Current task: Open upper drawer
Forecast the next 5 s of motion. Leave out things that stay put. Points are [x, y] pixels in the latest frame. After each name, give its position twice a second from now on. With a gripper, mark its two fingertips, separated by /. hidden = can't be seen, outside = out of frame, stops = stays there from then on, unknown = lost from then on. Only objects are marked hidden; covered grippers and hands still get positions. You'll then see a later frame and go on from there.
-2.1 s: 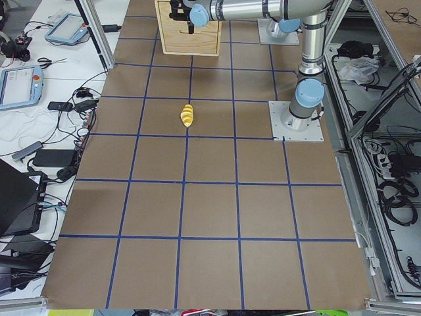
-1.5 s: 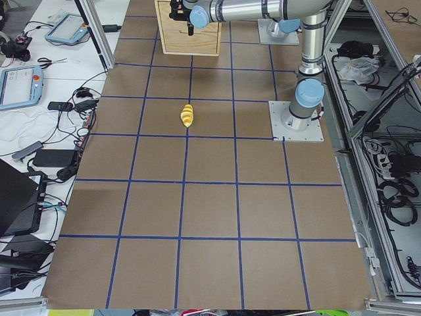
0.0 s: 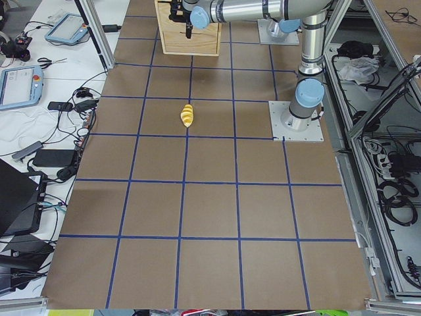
wooden drawer with black handle: [189, 13] [188, 16] [188, 18] [187, 21] [185, 25] stops
black robot gripper: [188, 39]/[189, 36] [187, 42]/[187, 40] [185, 46]/[185, 43] [183, 50]/[183, 47] [181, 55]/[181, 52] [180, 58]/[179, 54] [181, 58]/[180, 54] [182, 57]/[181, 54] [185, 56]/[184, 52] [189, 53]/[189, 50] [192, 51]/[192, 48]

